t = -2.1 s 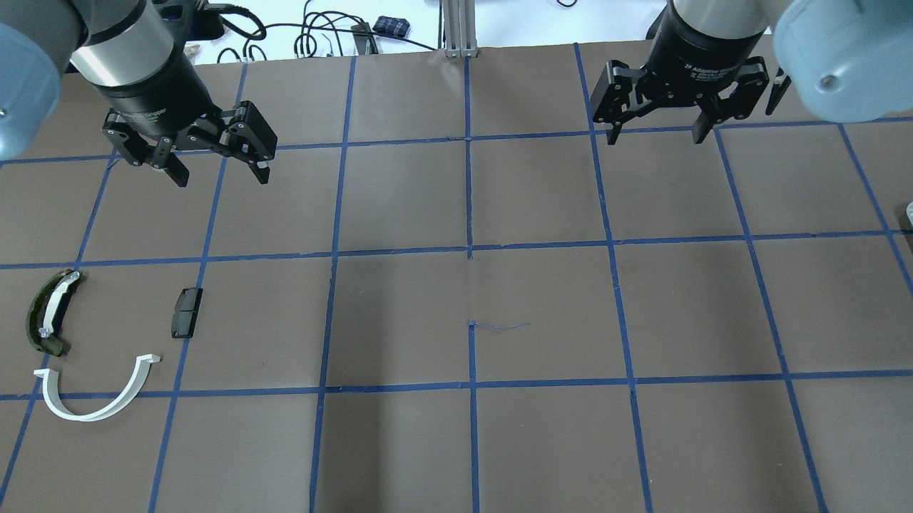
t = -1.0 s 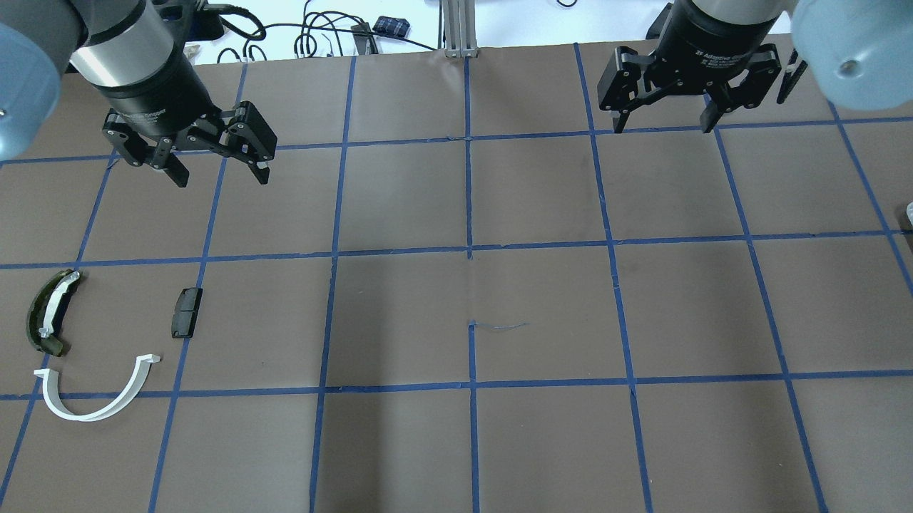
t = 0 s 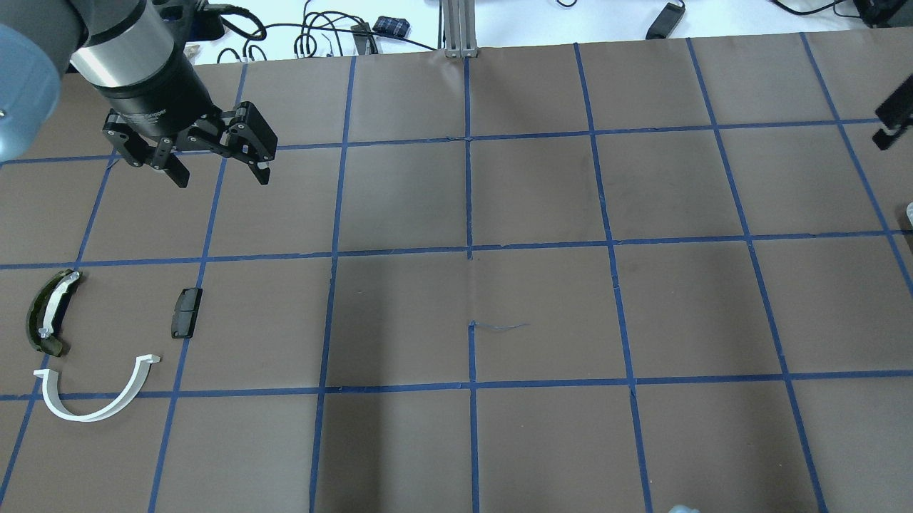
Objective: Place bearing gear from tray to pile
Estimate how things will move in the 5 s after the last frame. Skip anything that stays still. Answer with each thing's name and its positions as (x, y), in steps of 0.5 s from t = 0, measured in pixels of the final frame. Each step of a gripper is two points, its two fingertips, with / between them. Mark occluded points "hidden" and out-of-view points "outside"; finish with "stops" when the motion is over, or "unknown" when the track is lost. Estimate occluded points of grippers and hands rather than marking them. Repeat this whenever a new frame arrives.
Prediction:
small black bearing gear: hidden hidden hidden hidden hidden hidden hidden hidden hidden (874, 158) (777, 162)
robot's right gripper: (886, 143)/outside outside outside outside outside outside outside outside outside outside (785, 147)/(792, 138)

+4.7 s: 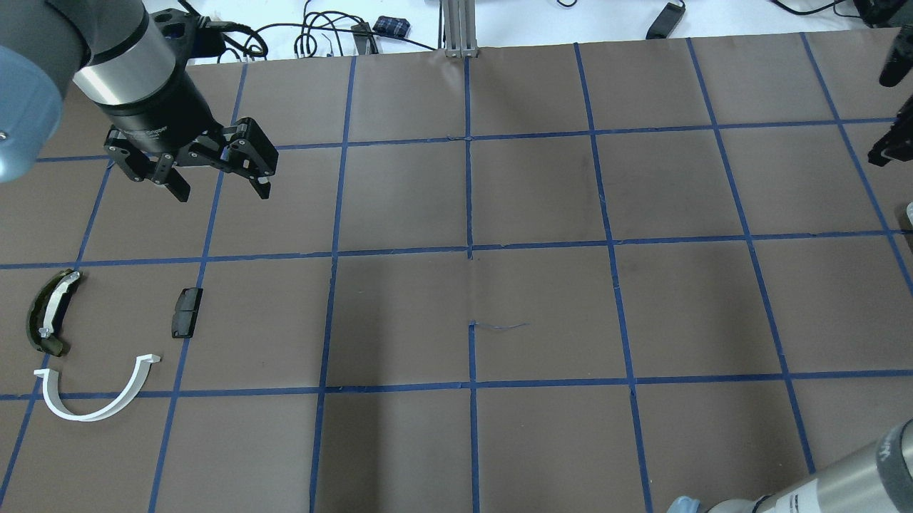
small black bearing gear: (874, 158) (723, 164) (574, 173) (487, 215) (459, 242) stops
robot's left gripper: (192, 196)/(266, 193) (193, 196)/(266, 193) (193, 196)/(266, 193) (193, 195)/(266, 192) (193, 196)/(266, 193) (195, 196)/(268, 193) (259, 169)/(323, 165) (364, 186)/(419, 185) (416, 209)/(466, 209) (431, 234)/(477, 235) (438, 243)/(474, 243)
robot's right gripper: (880, 161)/(884, 150) (728, 145)/(736, 136) (570, 174)/(583, 169) (467, 220)/(481, 219) (461, 236)/(480, 234) (505, 187)/(561, 177) (621, 157)/(690, 149) (840, 156)/(904, 142) outside outside outside

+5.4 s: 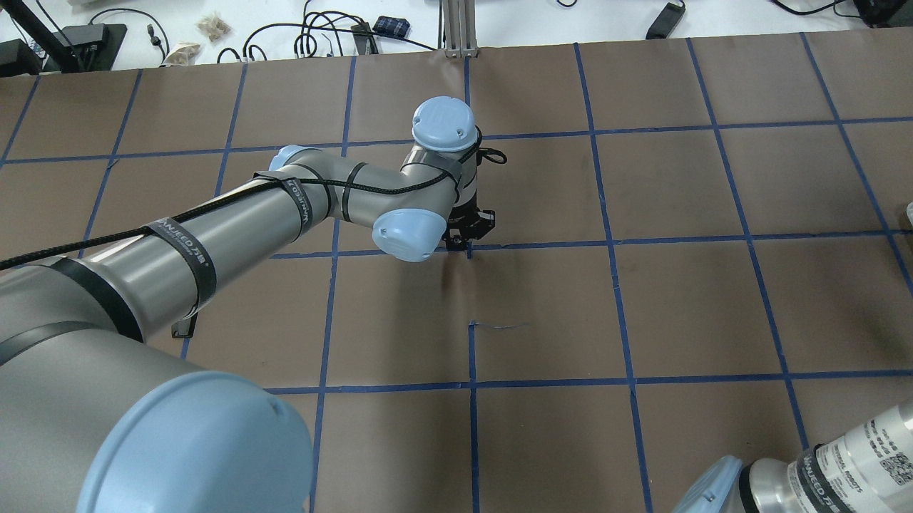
small black bearing gear: (459, 242) (415, 220) (261, 195) (134, 246) (106, 285) (120, 302) (120, 302) (120, 302) (120, 302) hidden hidden
small black bearing gear: hidden hidden hidden (819, 175) (627, 181) (503, 237) (464, 251) stops
robot's left gripper: (450, 244)/(463, 244) (424, 219)/(437, 219) (257, 193)/(271, 195) (124, 246)/(136, 247) (103, 288)/(115, 288) (112, 298)/(128, 298) (108, 251)/(146, 252) (155, 214)/(196, 216) (269, 203)/(315, 198) (387, 219)/(431, 209) (434, 246)/(480, 237)
robot's right gripper: outside outside outside (827, 167)/(839, 162) (615, 179)/(629, 177) (499, 235)/(512, 236) (460, 254)/(475, 255) (480, 199)/(523, 202) (562, 151)/(630, 151) (612, 163)/(692, 164) (618, 158)/(699, 158)

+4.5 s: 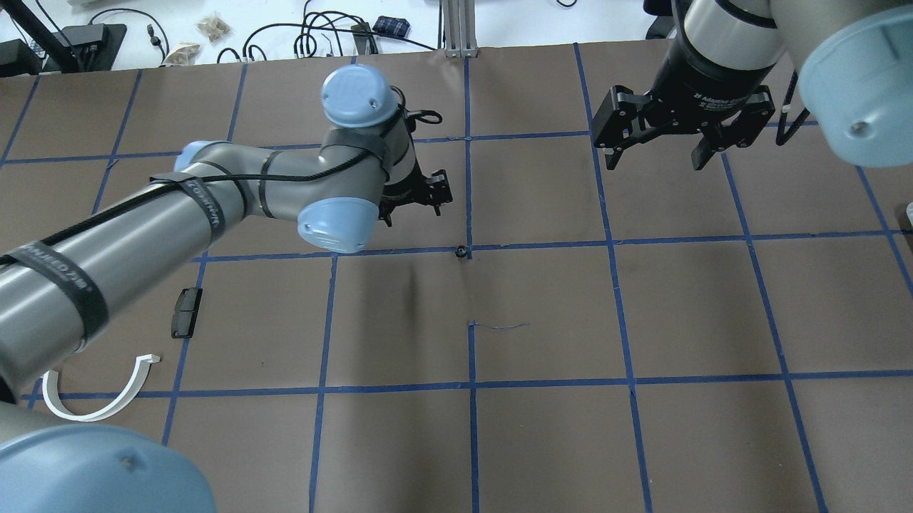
small black bearing gear: (462, 251) (462, 251) (462, 251) (462, 251) (462, 251) (462, 251) (458, 245) (360, 219) (252, 233) (149, 287) (117, 318)
robot's left gripper: (393, 221)/(437, 210) (435, 249)/(481, 240) (444, 262)/(481, 256) (446, 252)/(482, 247) (445, 255)/(479, 250) (454, 255)/(470, 253) (449, 246)/(461, 244) (361, 218)/(374, 217) (222, 244)/(235, 245) (145, 288)/(158, 289) (112, 321)/(125, 322)
robot's right gripper: (612, 163)/(692, 163) (618, 158)/(699, 158) (617, 155)/(697, 156) (616, 150)/(696, 150) (622, 142)/(702, 144) (625, 135)/(706, 137) (625, 131)/(707, 132) (624, 131)/(706, 132) (620, 139)/(701, 141) stops

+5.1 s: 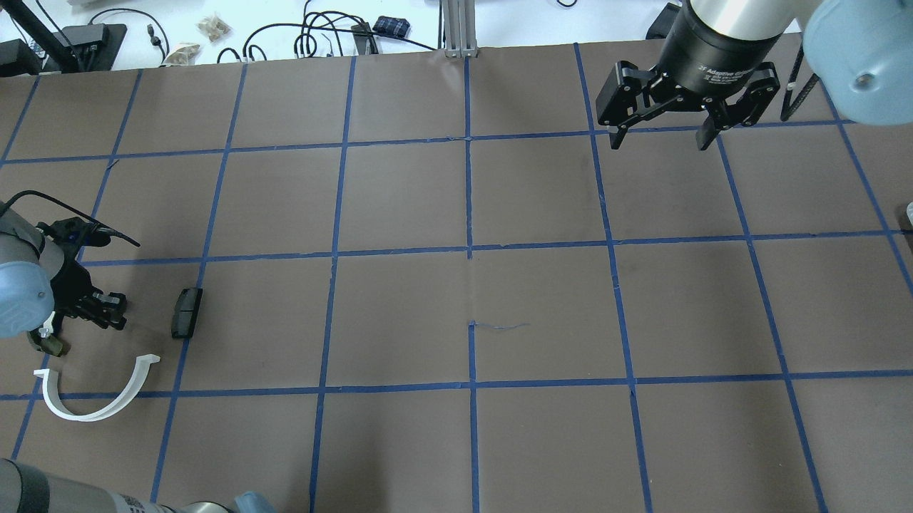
small black bearing gear: (113, 323) (118, 316) (124, 308) (132, 302) stops
robot's left gripper: (111, 323)/(124, 324) (115, 314)/(127, 315) (122, 302)/(134, 303) (125, 301)/(137, 302) (115, 285)/(139, 288) (153, 202)/(199, 202) (219, 164)/(281, 159) (213, 187)/(283, 179) (183, 179)/(261, 173) (174, 179)/(252, 174) (173, 175)/(251, 170)

